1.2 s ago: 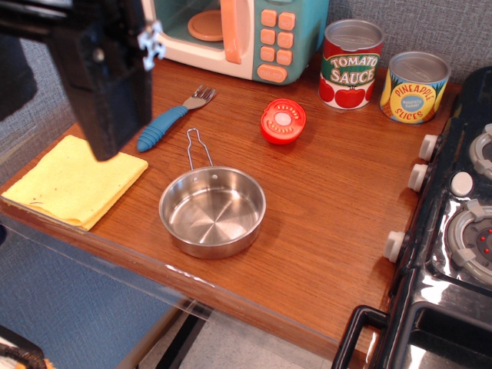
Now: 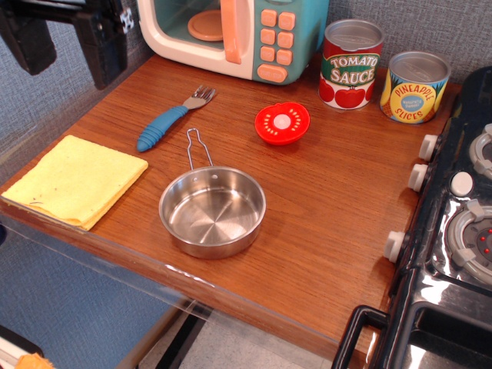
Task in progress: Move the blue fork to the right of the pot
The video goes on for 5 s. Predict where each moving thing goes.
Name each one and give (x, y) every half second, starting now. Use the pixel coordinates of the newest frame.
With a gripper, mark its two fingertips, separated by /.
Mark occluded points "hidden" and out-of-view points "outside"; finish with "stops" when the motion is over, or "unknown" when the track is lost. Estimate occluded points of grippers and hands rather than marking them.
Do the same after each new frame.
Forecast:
blue-handled fork: (173, 118) (173, 118) (173, 118) (173, 118) (171, 118) (150, 106) (120, 87) (126, 68) (200, 87) (331, 164) (331, 191)
black robot gripper: (38, 71)/(108, 86) (69, 84)/(129, 98) (100, 98)/(151, 110) (118, 115)/(163, 128) (132, 126)/(169, 138) (125, 115)/(156, 124) (101, 98)/(133, 103) (111, 81)/(145, 83) (184, 102)/(221, 103) (311, 184)/(350, 187) (310, 207)/(346, 215)

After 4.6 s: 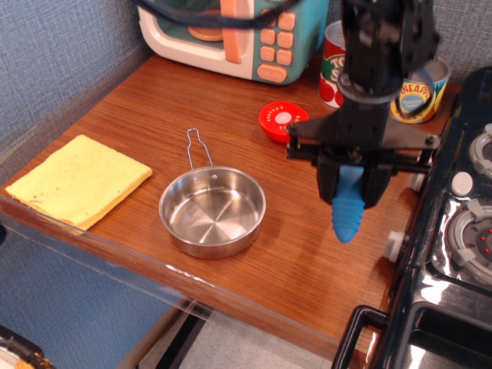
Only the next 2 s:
blue-handled fork: (351, 181) (326, 193) (319, 218) (322, 225) (323, 227)
black robot gripper: (329, 201)/(369, 205) (305, 209)/(341, 217) (298, 233)/(331, 242) (290, 241)/(345, 254) (274, 210)/(347, 229)

